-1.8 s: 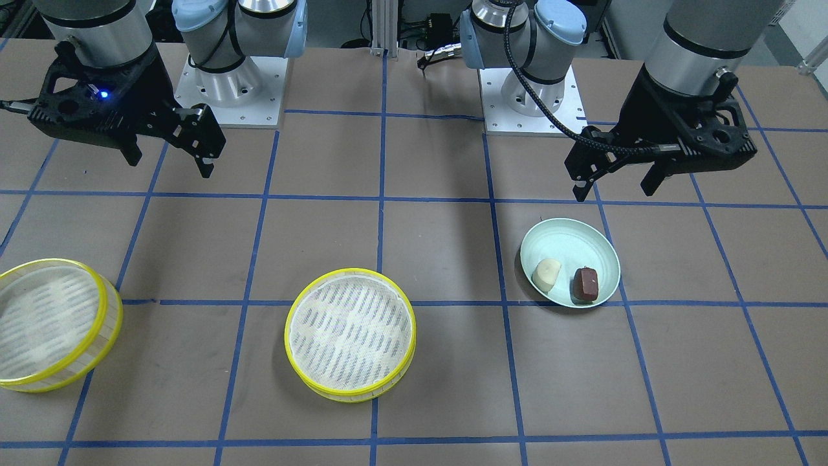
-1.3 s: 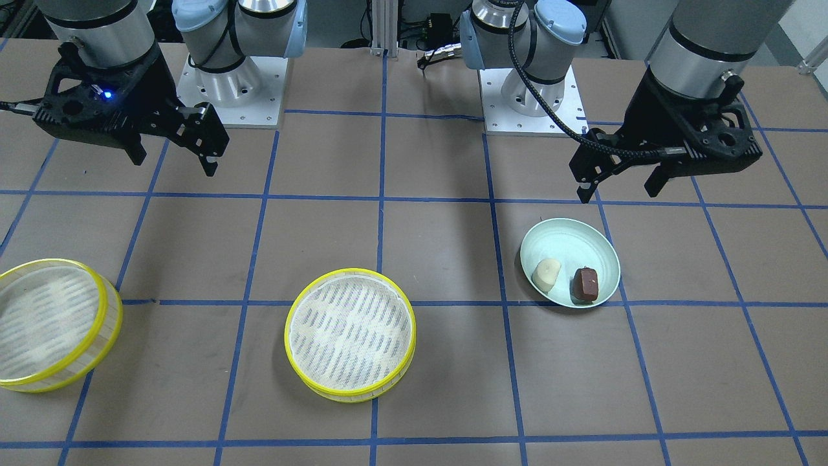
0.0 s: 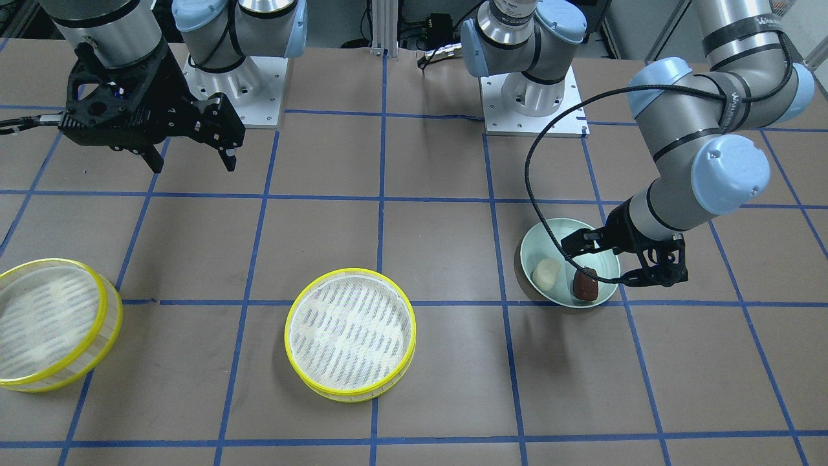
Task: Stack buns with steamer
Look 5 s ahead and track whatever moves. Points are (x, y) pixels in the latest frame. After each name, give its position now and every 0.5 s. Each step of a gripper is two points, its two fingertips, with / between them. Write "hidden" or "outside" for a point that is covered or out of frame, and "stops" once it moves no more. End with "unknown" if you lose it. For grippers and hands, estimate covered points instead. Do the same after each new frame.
white bun: (547, 273) (548, 275) (548, 277) (550, 280) (551, 289) (537, 304) (476, 324) (414, 344) (395, 342) (382, 340) (382, 339)
robot's left gripper: (612, 250)/(567, 256) (594, 270)/(550, 261) (575, 278)/(533, 264) (573, 289)/(535, 274) (560, 283)/(551, 280) (551, 306)/(548, 306) (481, 349)/(479, 349) (394, 348)/(393, 348) (388, 337)/(366, 343) (445, 319)/(400, 334) (581, 295)/(528, 304)
robot's right gripper: (230, 172)/(164, 173) (228, 173)/(162, 174) (227, 173)/(161, 174) (227, 173)/(161, 175) (212, 176)/(145, 180) (86, 215)/(16, 223) outside outside outside outside outside

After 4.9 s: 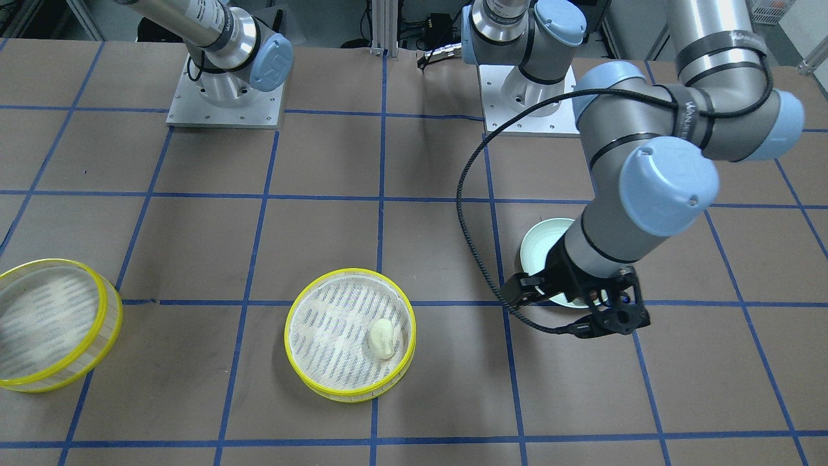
brown bun: hidden (586, 285) (586, 286) (586, 287) (593, 292) (600, 297) (610, 301) (621, 299) (631, 295) (642, 291) (629, 290)
yellow-rimmed steamer tray: (49, 324) (48, 321) (73, 323) (116, 328) (208, 324) (305, 319) (321, 320) (329, 321) (335, 323) (342, 325) (343, 324)
robot's left gripper: (558, 298)/(507, 309) (625, 280)/(575, 281) (611, 282)/(566, 276) (605, 287)/(562, 280) (598, 293)/(572, 289) (600, 299)/(593, 298) (615, 303)/(609, 303) (628, 304)/(623, 304) (637, 300)/(632, 300) (644, 294)/(638, 294) (639, 292)/(633, 292)
robot's right gripper: outside outside outside (43, 323)/(37, 323) (161, 312)/(156, 311) (238, 301)/(233, 300) (258, 303)/(253, 303) (264, 307)/(260, 306) (274, 312)/(269, 311) (279, 311)/(274, 310) (282, 307)/(277, 307)

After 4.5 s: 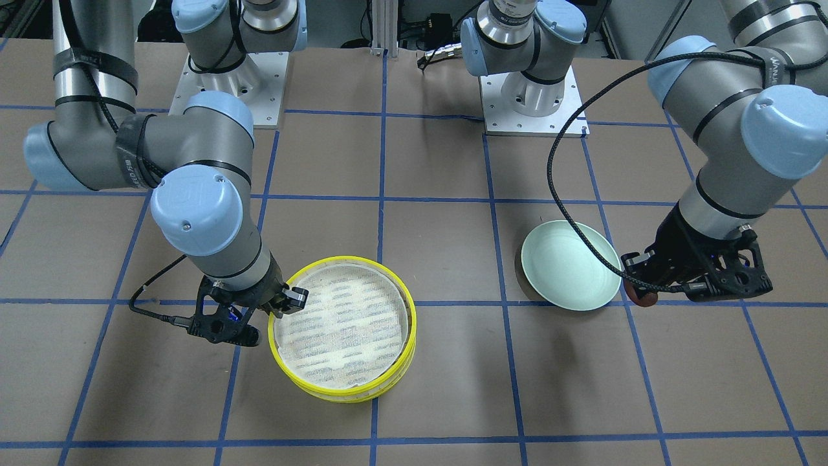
brown bun: (642, 291) (629, 290) (616, 288) (603, 286) (527, 293) (445, 300) (422, 306) (404, 312) (386, 330) stops
robot's left gripper: (644, 294)/(638, 294) (639, 292)/(633, 292) (633, 291)/(628, 292) (612, 292)/(607, 293) (511, 302)/(506, 304) (411, 314)/(406, 316) (405, 322)/(377, 328) (408, 314)/(363, 327) (421, 310)/(369, 318) (549, 274)/(486, 278) (622, 235)/(558, 240)
robot's right gripper: (279, 311)/(274, 310) (282, 307)/(277, 307) (284, 306)/(279, 305) (288, 308)/(251, 304) (223, 260)/(159, 262) (197, 232)/(129, 235) (192, 216)/(123, 218) (193, 208)/(123, 209) (194, 205)/(125, 207) stops

